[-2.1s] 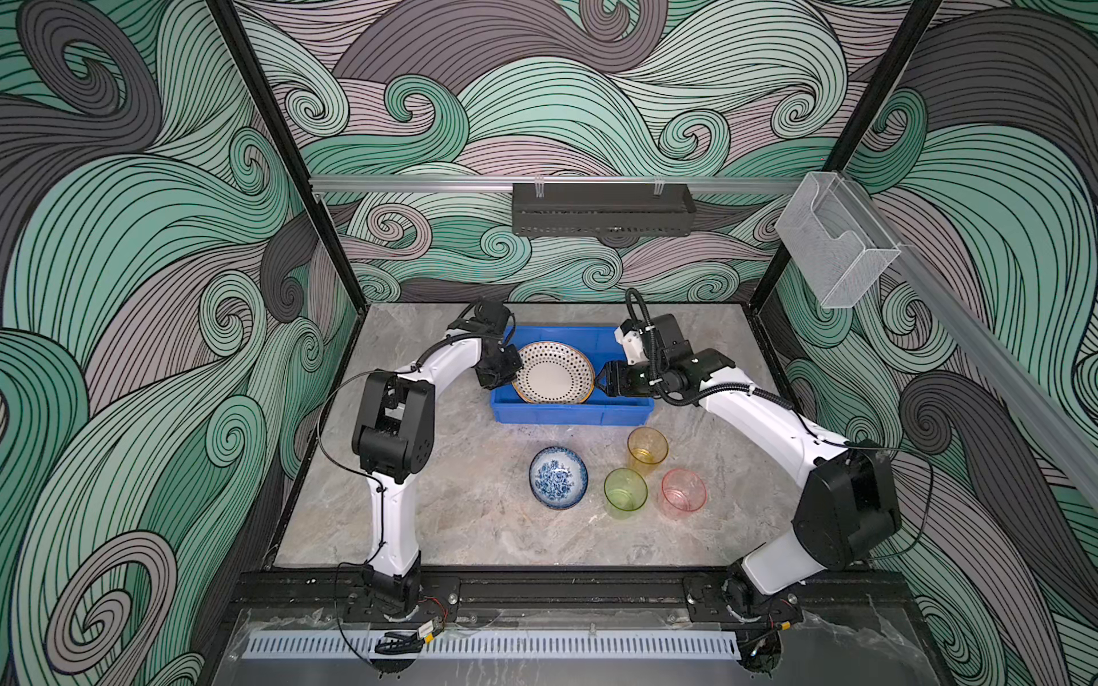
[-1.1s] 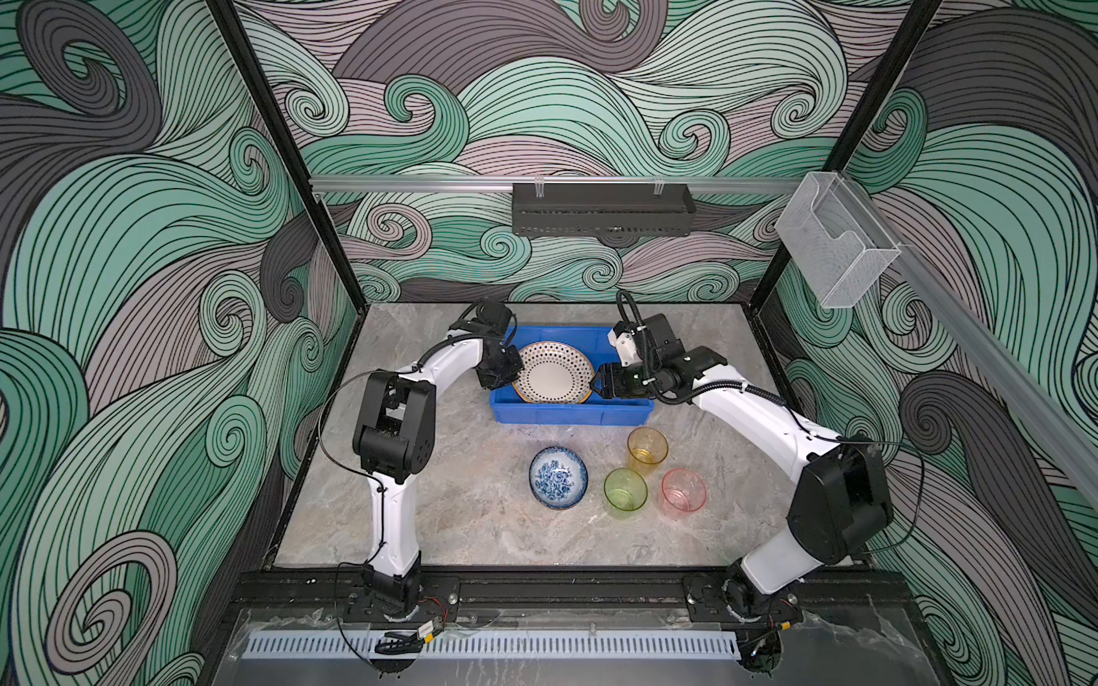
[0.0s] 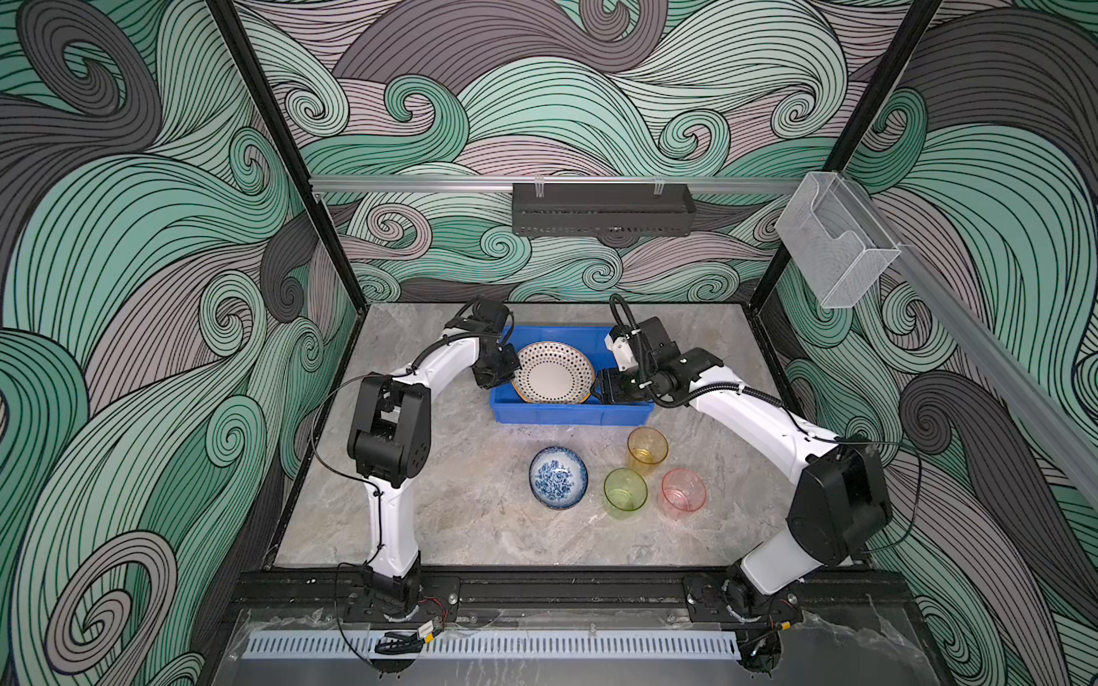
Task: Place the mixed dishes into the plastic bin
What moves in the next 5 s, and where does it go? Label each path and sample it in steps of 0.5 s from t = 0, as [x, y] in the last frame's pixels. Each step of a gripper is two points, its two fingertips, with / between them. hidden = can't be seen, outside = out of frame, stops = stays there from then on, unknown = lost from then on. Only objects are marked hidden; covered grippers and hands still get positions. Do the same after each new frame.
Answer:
robot's left gripper: [511, 381]/[513, 379] [512, 380]/[512, 380] [510, 382]/[514, 381] [507, 369]/[513, 367] [503, 389]/[511, 387] [503, 422]/[513, 421] [508, 437]/[520, 437] [515, 445]/[527, 446] [523, 457]/[536, 458] [527, 468]/[538, 469] [530, 470]/[531, 470]
robot's right gripper: [592, 391]/[615, 389] [594, 392]/[618, 390] [595, 392]/[618, 389] [600, 391]/[624, 387] [605, 396]/[629, 392] [607, 405]/[632, 402] [607, 411]/[632, 408] [607, 413]/[632, 410] [605, 415]/[630, 412] stops

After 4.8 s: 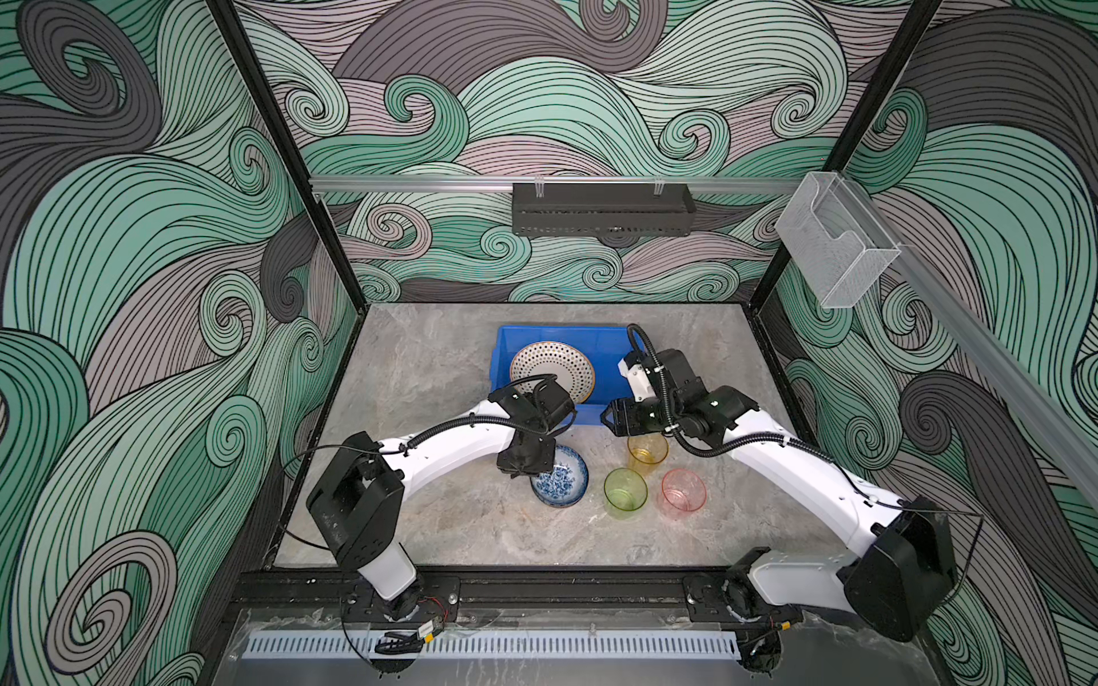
blue floral bowl: [559, 475] [559, 470] [553, 456] [547, 423] [544, 389] [545, 369] stops
robot's left gripper: [531, 471]/[533, 471] [532, 466]/[532, 466] [529, 448]/[530, 448] [517, 419]/[517, 419] [517, 389]/[518, 389] [522, 369]/[522, 369] [527, 359]/[527, 359] [526, 368]/[526, 368] stops
robot's right gripper: [601, 419]/[626, 416] [598, 420]/[621, 417] [594, 417]/[618, 413] [596, 411]/[618, 405] [594, 413]/[616, 405] [587, 420]/[608, 409] [580, 423]/[600, 411] [572, 429]/[592, 418] [568, 436]/[586, 426] [567, 443]/[585, 432] [568, 448]/[585, 436]

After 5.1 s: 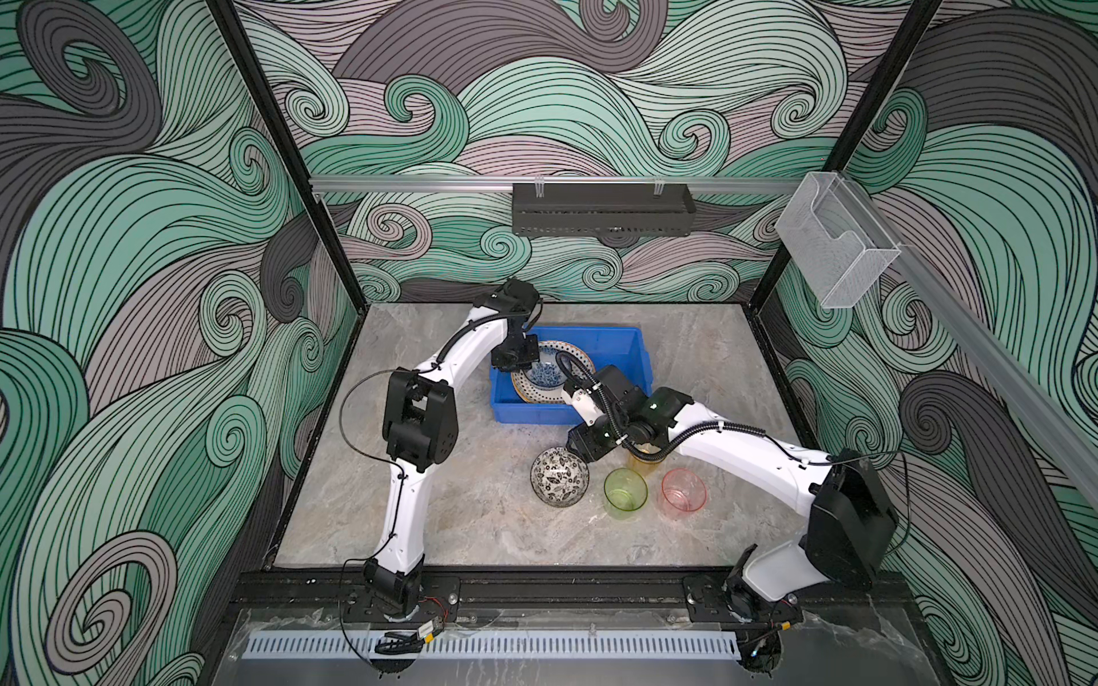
black and white patterned bowl: [559, 477] [559, 477] [559, 477] [559, 477] [559, 477] [559, 478] [551, 462] [550, 436] [556, 400] [560, 369] [557, 360]
robot's left gripper: [521, 371]/[527, 370] [509, 363]/[517, 362] [494, 379]/[502, 378] [481, 386]/[489, 384] [475, 393]/[484, 392] [471, 395]/[480, 393] [463, 395]/[472, 393] [458, 388]/[467, 386] stops
robot's right gripper: [568, 449]/[586, 437] [571, 458]/[587, 446] [575, 467]/[587, 458] [578, 473]/[584, 468] [579, 467]/[581, 465] [578, 466]/[580, 464] [571, 453]/[573, 452] [570, 427]/[572, 426] [585, 392]/[587, 391] [579, 367]/[581, 367] [578, 356]/[580, 356]

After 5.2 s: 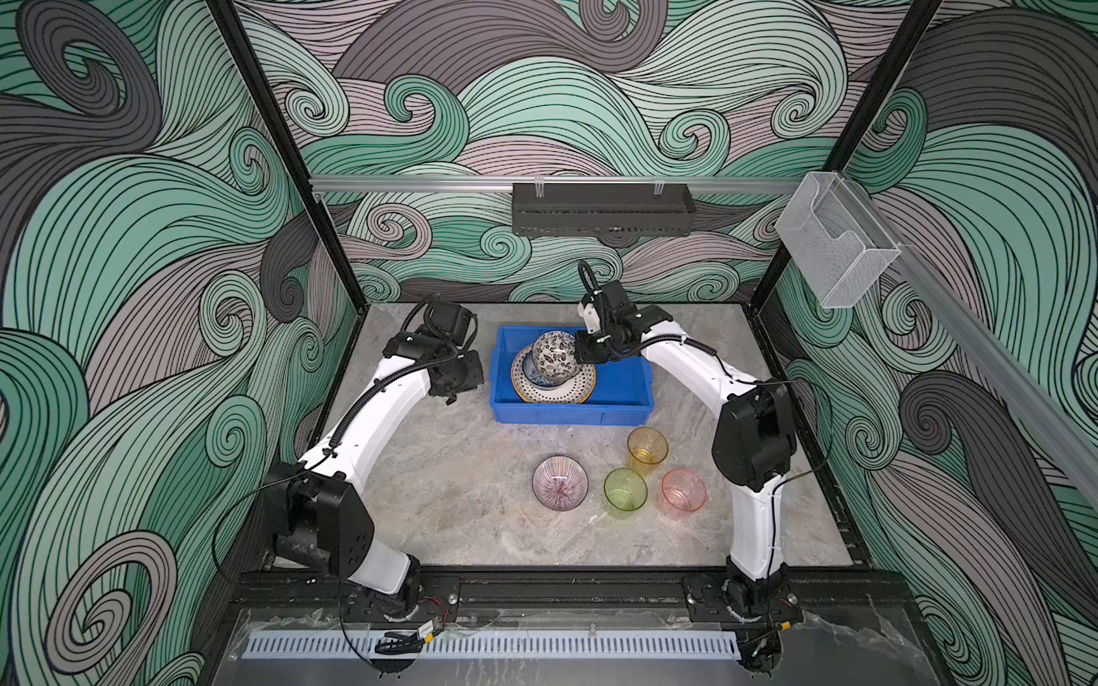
robot's left gripper: [463, 382]/[471, 380] [464, 380]/[472, 377] [464, 380]/[472, 378] [463, 380]/[471, 378] [463, 378]/[471, 376] [464, 376]/[472, 374] [474, 382]/[482, 380] [482, 410]/[492, 408] [514, 450]/[527, 450] [529, 468]/[544, 470] [532, 481]/[544, 483]
robot's right gripper: [577, 355]/[578, 355] [573, 358]/[575, 358] [571, 360]/[573, 360] [571, 360]/[572, 360] [569, 362]/[571, 362] [566, 360]/[571, 360] [566, 358]/[573, 357] [570, 352]/[582, 350] [583, 366]/[603, 363] [600, 369]/[626, 367] [606, 370]/[631, 369]

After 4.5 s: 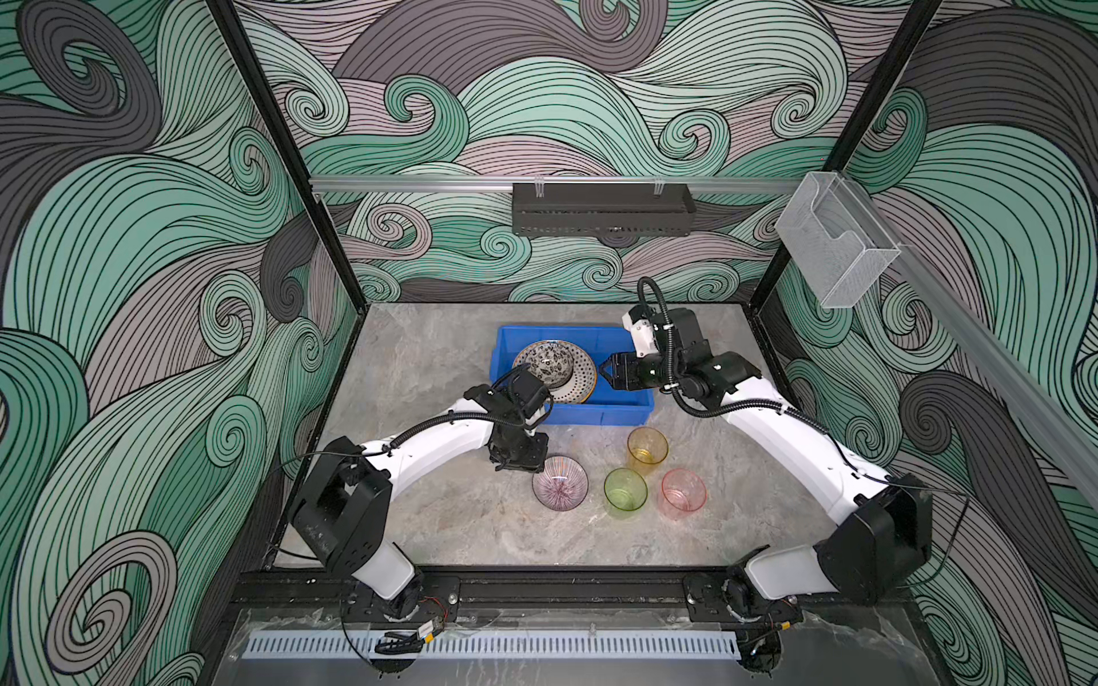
pink striped bowl: [559, 482] [559, 482] [561, 469] [562, 453] [547, 402] [547, 374] [550, 359] stops
robot's left gripper: [529, 468]/[544, 470] [532, 481]/[544, 483] [538, 477]/[538, 477] [539, 453]/[539, 453] [525, 401]/[525, 401] [526, 369]/[526, 369] [530, 357]/[531, 357] [532, 359]/[532, 359] [530, 360]/[530, 360] stops
robot's right gripper: [600, 369]/[626, 367] [606, 370]/[631, 369] [608, 371]/[632, 370] [610, 373]/[634, 373] [624, 376]/[650, 375] [634, 383]/[660, 381] [641, 386]/[667, 383] stops

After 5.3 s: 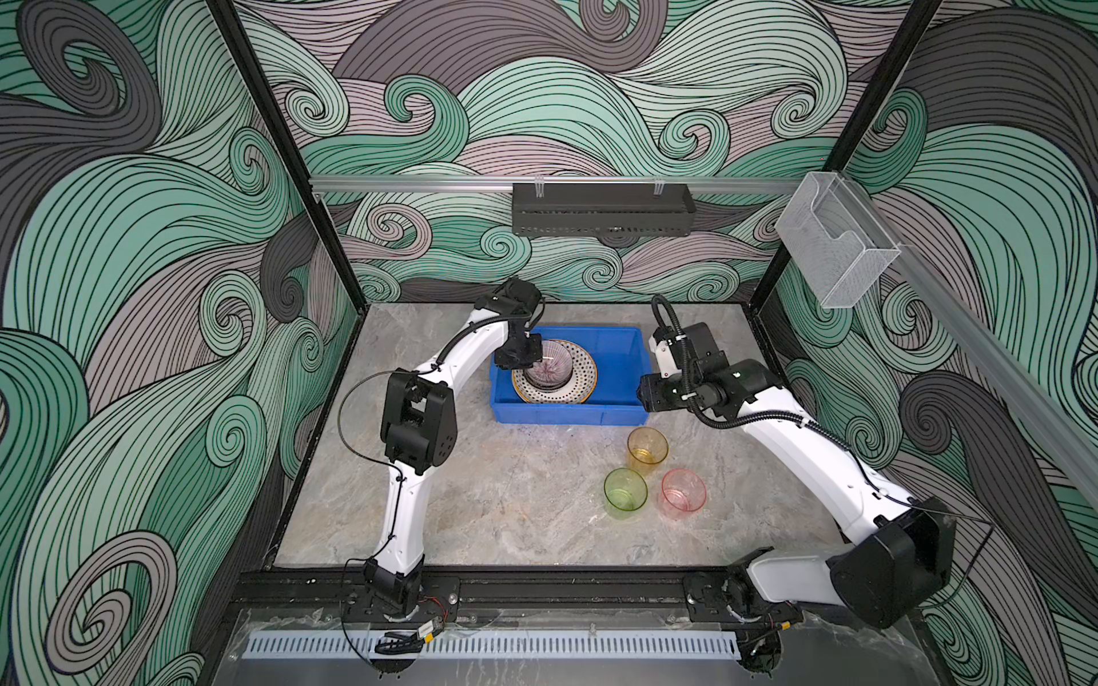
robot's right gripper: [638, 394]/[662, 391] [638, 394]/[661, 392] [639, 393]/[662, 391] [639, 393]/[662, 391] [639, 393]/[662, 391] [639, 396]/[662, 394] [642, 401]/[665, 399] [651, 423]/[675, 420] [657, 439]/[676, 436] [654, 444]/[669, 442] [656, 444]/[664, 443]

